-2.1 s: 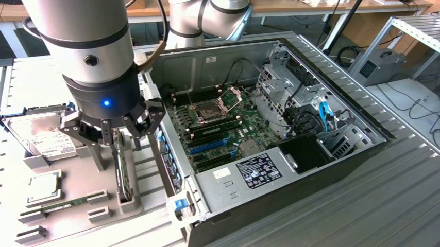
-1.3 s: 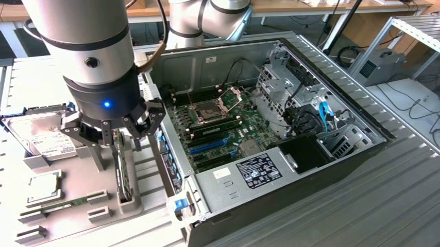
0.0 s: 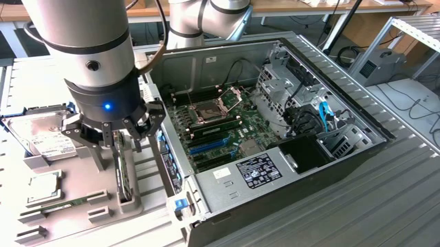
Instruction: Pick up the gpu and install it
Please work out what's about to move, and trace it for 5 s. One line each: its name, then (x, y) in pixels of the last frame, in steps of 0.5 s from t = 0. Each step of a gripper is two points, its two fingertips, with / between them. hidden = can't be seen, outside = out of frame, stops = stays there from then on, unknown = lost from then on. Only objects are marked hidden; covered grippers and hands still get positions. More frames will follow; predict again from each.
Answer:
gripper: (139, 149)/(119, 153) (139, 149)/(119, 154) (139, 150)/(119, 154) (139, 150)/(119, 154) (139, 150)/(120, 155) (139, 151)/(120, 155) (139, 151)/(120, 156) (140, 154)/(121, 159) (141, 157)/(122, 161) stops

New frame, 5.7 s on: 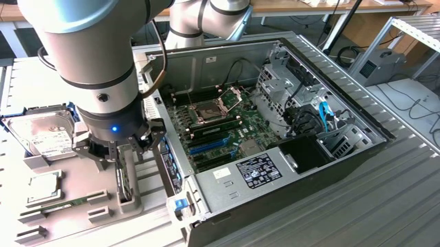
gripper: (141, 160)/(123, 164) (141, 160)/(123, 165) (141, 161)/(123, 165) (141, 161)/(122, 166) (139, 162)/(121, 166) (137, 163)/(118, 167) (135, 162)/(116, 167) (133, 160)/(115, 164) (132, 158)/(114, 162) stops

